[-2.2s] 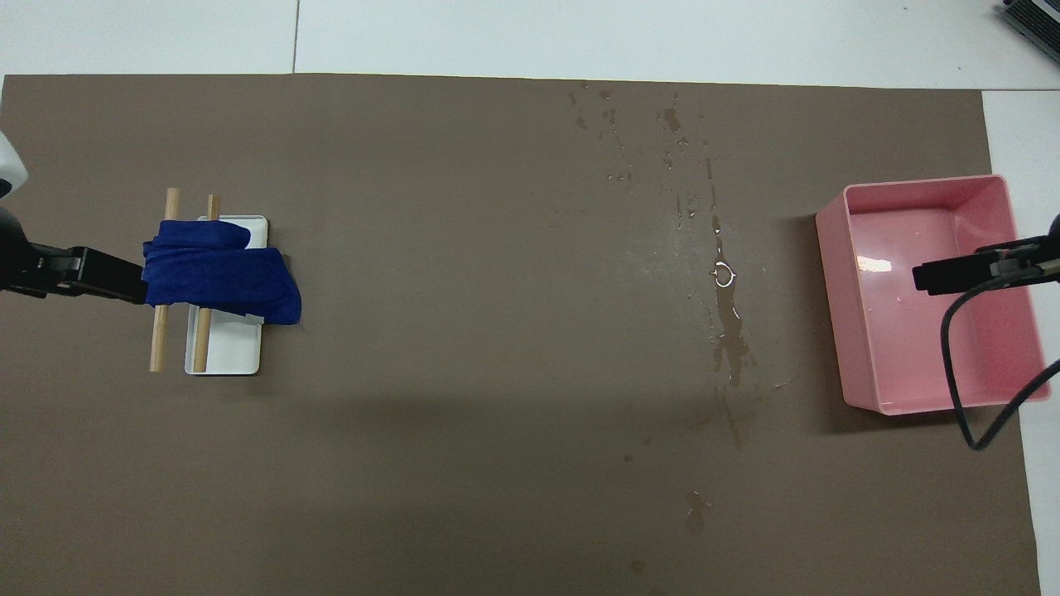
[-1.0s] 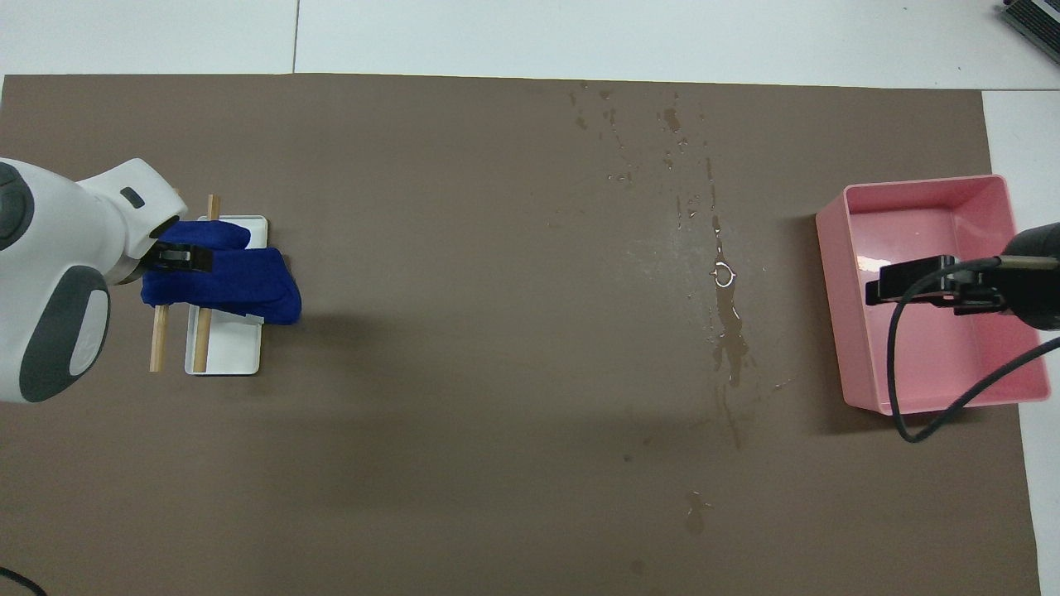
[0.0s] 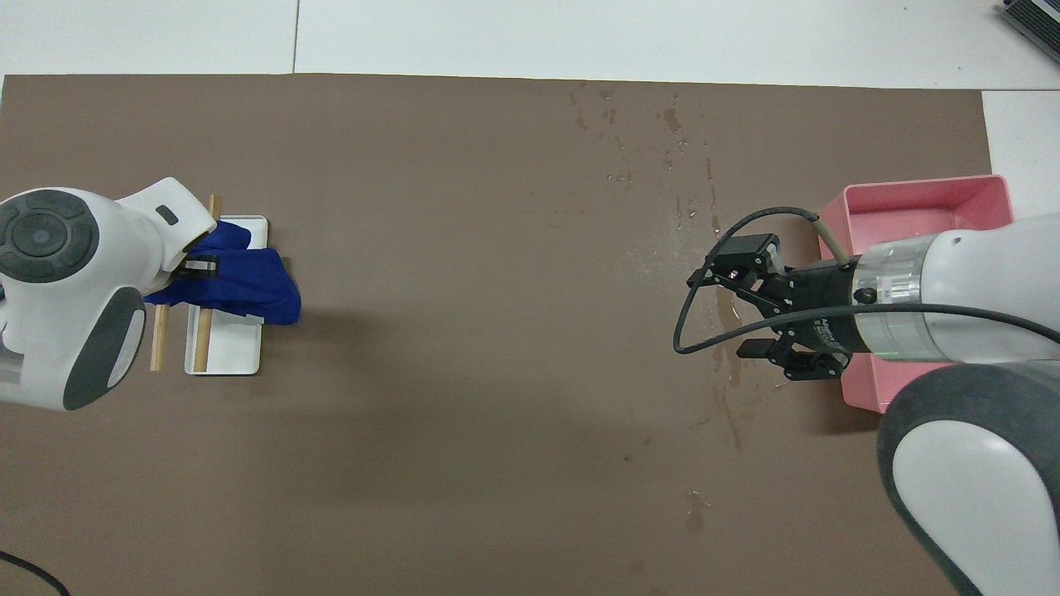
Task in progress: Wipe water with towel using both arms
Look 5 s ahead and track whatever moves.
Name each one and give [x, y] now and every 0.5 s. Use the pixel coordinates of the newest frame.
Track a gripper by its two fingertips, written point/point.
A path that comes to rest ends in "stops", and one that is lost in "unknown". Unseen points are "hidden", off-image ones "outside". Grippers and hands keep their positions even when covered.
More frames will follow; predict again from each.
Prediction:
blue towel: [222, 275] [218, 274] [206, 268] [289, 259] [405, 250] [476, 249] [483, 259] [489, 294] [497, 283] [506, 283] [513, 286]
robot's left gripper: [194, 265]/[143, 262] [168, 262]/[146, 260] [165, 256]/[152, 256] [240, 234]/[232, 242] [361, 221]/[359, 234] [457, 219]/[456, 233] [466, 237]/[464, 250] [473, 272]/[471, 285] [481, 256]/[479, 269] [498, 264]/[495, 276] [503, 272]/[500, 285]
robot's right gripper: [743, 346]/[697, 282] [679, 333]/[652, 258] [625, 314]/[608, 238] [591, 299]/[582, 223] [528, 314]/[525, 238] [497, 330]/[494, 252] [496, 331]/[493, 253] [533, 302]/[532, 224] [514, 315]/[514, 237] [495, 309]/[494, 253] [499, 288]/[496, 269]

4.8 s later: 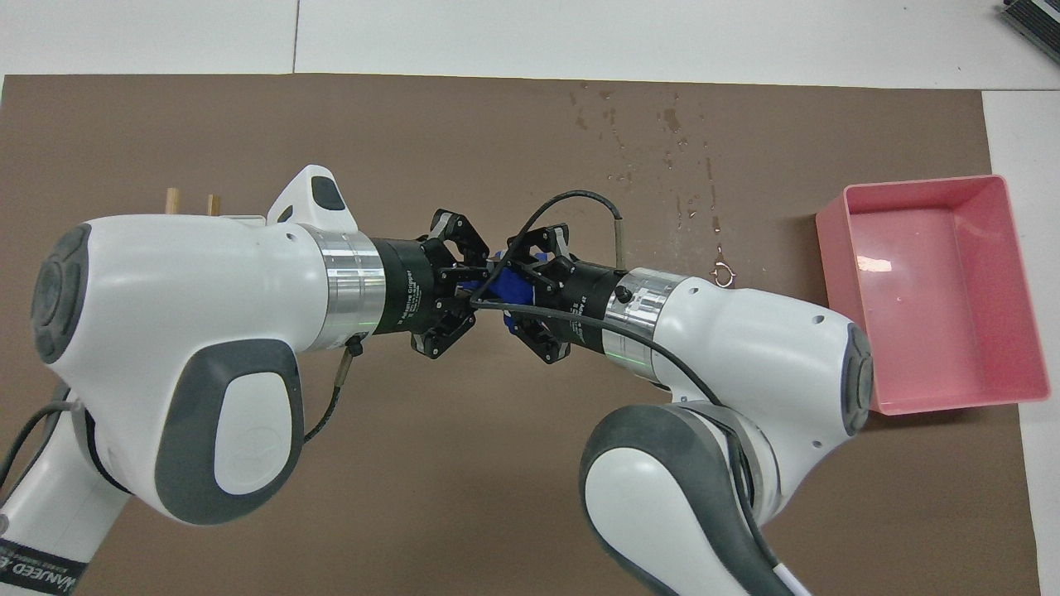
blue towel: [512, 286] [515, 287] [544, 306] [562, 316] [723, 323] [742, 342] [735, 326] [719, 270] [713, 226] [714, 223] [704, 268]
robot's left gripper: [500, 269]/[497, 281] [505, 270]/[501, 287] [460, 198]/[437, 278] [346, 233]/[281, 283] [218, 245]/[132, 276] [212, 254]/[123, 273] [158, 281]/[66, 283] [142, 289]/[48, 283] [140, 296]/[44, 288] [134, 303]/[37, 296] [140, 306]/[43, 297]
robot's right gripper: [495, 289]/[493, 263] [500, 285]/[497, 270] [503, 293]/[500, 279] [625, 331]/[614, 325] [733, 350]/[721, 353] [760, 386]/[749, 389] [742, 357]/[731, 360] [719, 302]/[708, 304] [716, 240]/[706, 243] [717, 254]/[708, 257] [699, 319]/[695, 319]

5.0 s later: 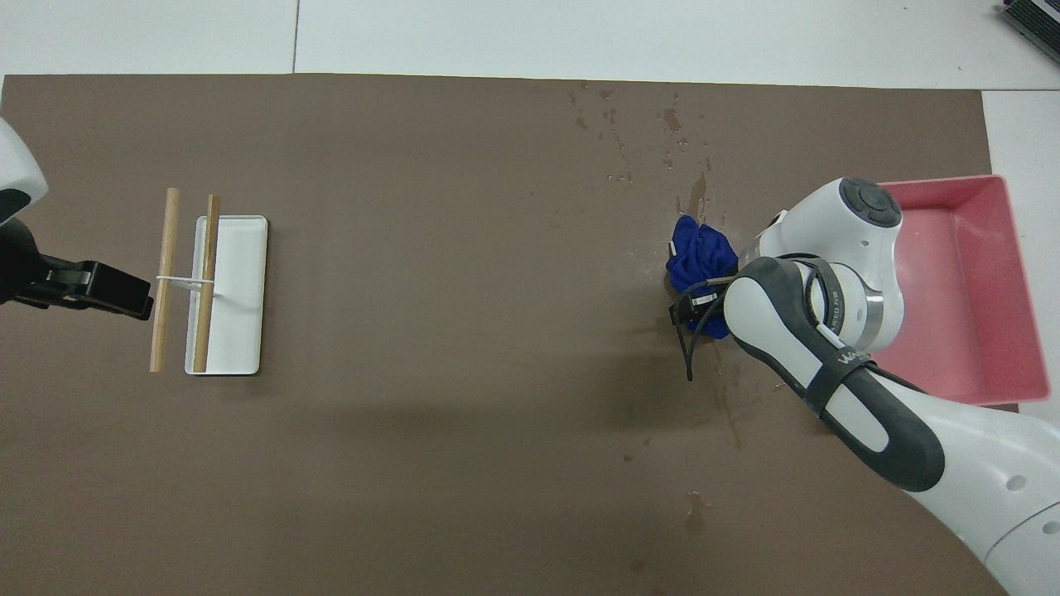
blue towel: [702, 273] [717, 334] [723, 349] [676, 301] [691, 259] [719, 224] [740, 200] [755, 188] [788, 157] [807, 156] [850, 173]
robot's left gripper: [140, 306]/[43, 297] [134, 306]/[37, 298] [119, 305]/[21, 300] stops
robot's right gripper: [699, 323]/[695, 323] [725, 385]/[723, 385] [714, 386]/[713, 386] [654, 344]/[653, 344] [697, 287]/[696, 287] [724, 245]/[723, 246] [757, 216]/[756, 217] [778, 199]/[777, 200] [806, 170]/[805, 171] [831, 171]/[830, 172] [893, 195]/[892, 196]

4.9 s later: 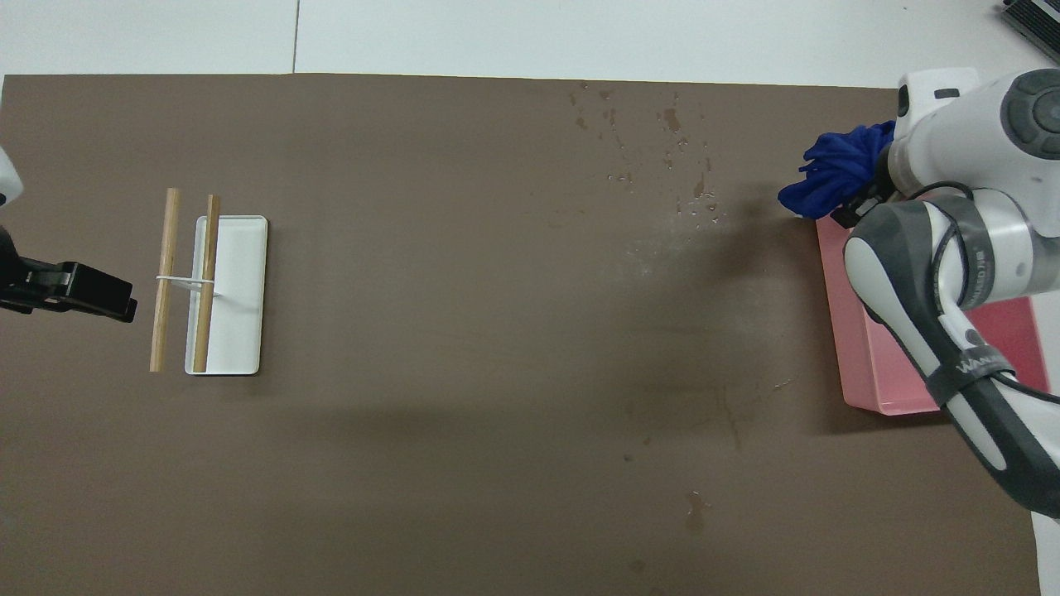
blue towel: [838, 171] [903, 184] [921, 254] [908, 274] [905, 285] [906, 287] hidden hidden hidden [906, 288] [906, 288]
robot's right gripper: [877, 191]/[875, 192] [989, 220]/[988, 222] [950, 269]/[947, 273] [972, 251]/[934, 292] [934, 253]/[885, 288] [876, 265]/[810, 280] [855, 265]/[788, 280] [854, 265]/[786, 279] [856, 268]/[788, 282] [851, 269]/[784, 280] [894, 254]/[820, 265]

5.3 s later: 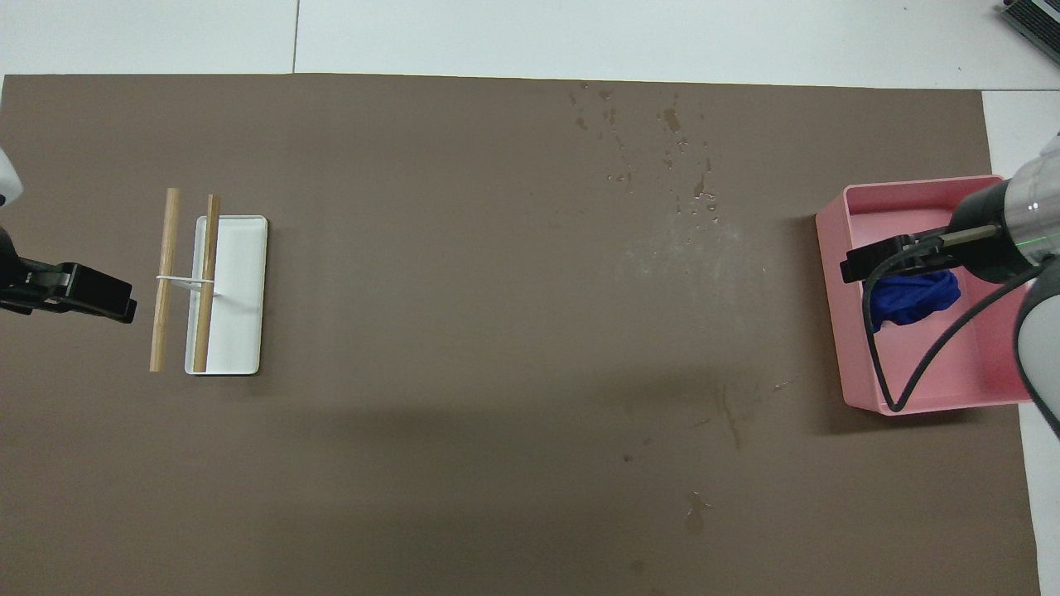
robot's right gripper: [925, 260]/[846, 272] [924, 266]/[843, 272] [928, 264]/[847, 271] [934, 262]/[852, 268] [948, 262]/[866, 266] [950, 257]/[866, 263] [969, 259]/[882, 266] stops

